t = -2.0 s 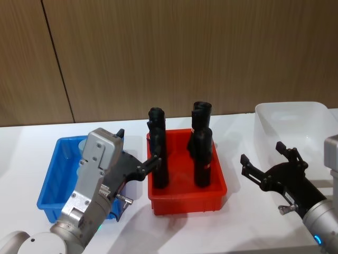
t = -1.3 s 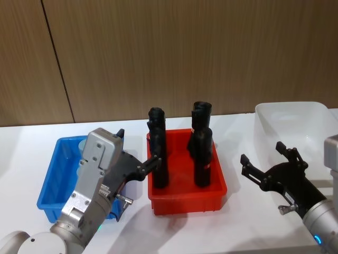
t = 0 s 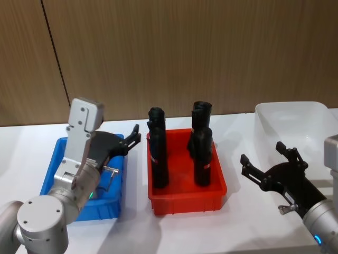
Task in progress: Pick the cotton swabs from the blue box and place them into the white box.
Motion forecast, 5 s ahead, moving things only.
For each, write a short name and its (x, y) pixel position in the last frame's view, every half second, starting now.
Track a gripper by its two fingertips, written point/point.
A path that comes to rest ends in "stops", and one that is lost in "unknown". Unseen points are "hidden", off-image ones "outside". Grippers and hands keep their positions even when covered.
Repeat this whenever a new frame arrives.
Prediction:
cotton swab jar with blue lid: (90, 182) (90, 182) (90, 182) (90, 182) (90, 182) (90, 182) (90, 182) (90, 180) (92, 167) (107, 138) (133, 105)
robot's left gripper: (100, 121)/(134, 131) (85, 139)/(118, 142) (78, 155)/(110, 154) (74, 167)/(105, 165) (73, 170)/(103, 169) (73, 172)/(102, 172) (75, 173)/(103, 174) (80, 171)/(100, 173) (82, 157)/(102, 160) (97, 126)/(117, 131) (124, 91)/(144, 100)

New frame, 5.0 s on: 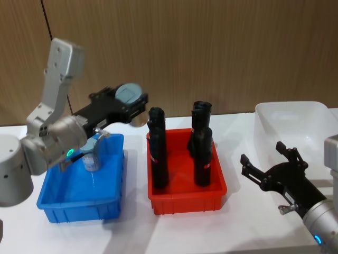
cotton swab jar with blue lid: (133, 105) (166, 94) (195, 104) (204, 105) (213, 107) (220, 108) stops
robot's left gripper: (124, 91)/(144, 100) (159, 78)/(177, 90) (190, 86)/(206, 99) (205, 92)/(220, 104) (214, 92)/(228, 104) (217, 91)/(231, 103) stops
robot's right gripper: (243, 156)/(277, 144) (243, 156)/(277, 144) (243, 156)/(277, 144) (243, 156)/(277, 144) (243, 156)/(277, 144) (241, 156)/(275, 144) (233, 152)/(266, 138) (228, 142)/(261, 127) (221, 137)/(253, 121) (215, 133)/(247, 117) (209, 129)/(241, 112)

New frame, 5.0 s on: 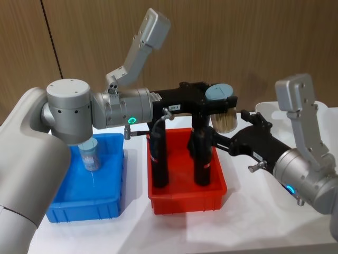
cotton swab jar with blue lid: (221, 108) (221, 108) (221, 107) (220, 104) (221, 105) (237, 111) (270, 120) (300, 127) (313, 146) (313, 165) (314, 165)
robot's right gripper: (209, 129)/(241, 112) (207, 121)/(235, 108) (208, 116)/(229, 106) (206, 113)/(227, 103) (206, 113)/(227, 103) (220, 121)/(241, 113) (258, 127)/(280, 121) (289, 133)/(311, 129) (302, 145)/(323, 141) (300, 150)/(330, 144) (300, 151)/(330, 145)

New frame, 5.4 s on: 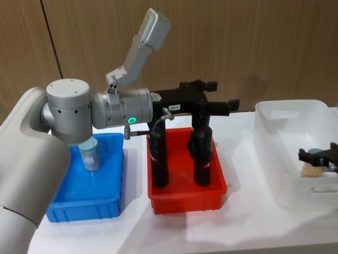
robot's left gripper: (215, 88)/(235, 106) (215, 88)/(235, 106) (215, 88)/(235, 106) (215, 88)/(235, 106) (208, 93)/(229, 111) (188, 104)/(212, 123) (169, 114)/(195, 132) (149, 122)/(179, 141) (131, 131)/(164, 148) (122, 135)/(156, 151) (122, 135)/(156, 151)
robot's right gripper: (300, 150)/(330, 144) (302, 144)/(332, 138) (303, 136)/(334, 130) (304, 127)/(337, 121) (293, 130)/(327, 123) (264, 144)/(298, 134) (243, 156)/(277, 144) (243, 156)/(277, 144) (243, 156)/(277, 144) (243, 156)/(277, 144) (241, 155)/(274, 143)

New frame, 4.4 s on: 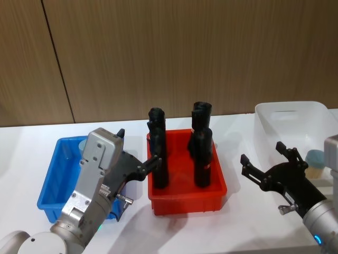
black roll of trash bags: (202, 157) (202, 157) (202, 157) (202, 157) (202, 157) (202, 157) (202, 157) (202, 157) (202, 157) (202, 156) (202, 149)
robot's right gripper: (243, 156)/(277, 144) (242, 156)/(276, 144) (233, 154)/(265, 140) (221, 149)/(250, 134) (213, 144)/(239, 129) (207, 143)/(231, 129) (203, 141)/(226, 128) (199, 141)/(221, 128) (195, 142)/(216, 130) (194, 139)/(208, 131) (193, 135)/(204, 128)

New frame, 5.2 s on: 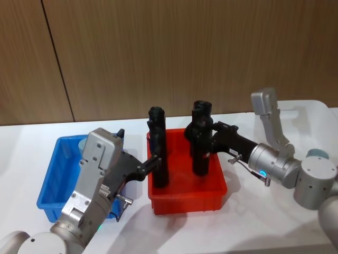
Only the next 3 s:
black roll of trash bags: (201, 145) (218, 120) (248, 100) (284, 94) (303, 117) (297, 146) (285, 144)
robot's right gripper: (194, 129)/(205, 122) (207, 105)/(219, 97) (240, 84)/(254, 76) (279, 75)/(296, 68) (298, 86)/(318, 79) (297, 94)/(330, 83) (298, 94)/(332, 83)

